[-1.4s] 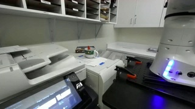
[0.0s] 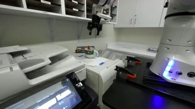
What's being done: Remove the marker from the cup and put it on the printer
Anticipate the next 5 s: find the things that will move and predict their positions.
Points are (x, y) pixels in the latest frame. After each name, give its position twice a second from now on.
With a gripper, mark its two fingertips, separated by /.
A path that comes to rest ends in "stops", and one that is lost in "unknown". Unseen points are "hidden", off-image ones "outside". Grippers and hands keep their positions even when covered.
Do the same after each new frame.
white marker with red cap: (90, 51) (90, 51) (90, 51) (90, 51) (90, 51) (88, 48) (87, 40) (92, 42) (100, 49) (93, 53) (88, 56)
gripper: (97, 35)/(90, 35) (93, 44)/(87, 44) (90, 48)/(88, 49) (92, 50)/(88, 50) (90, 50)/(88, 51) (89, 48)/(87, 49) (87, 36)/(85, 36) (91, 40)/(90, 40) (101, 50)/(102, 50) (93, 52)/(92, 53) (85, 55)/(83, 56)

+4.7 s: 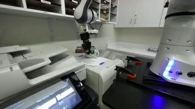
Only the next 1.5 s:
white marker with red cap: (90, 54) (87, 57) (84, 59) (82, 60)
gripper: (90, 54)/(89, 54) (82, 55)/(80, 55) (78, 49)/(72, 51) (82, 39)/(75, 39)

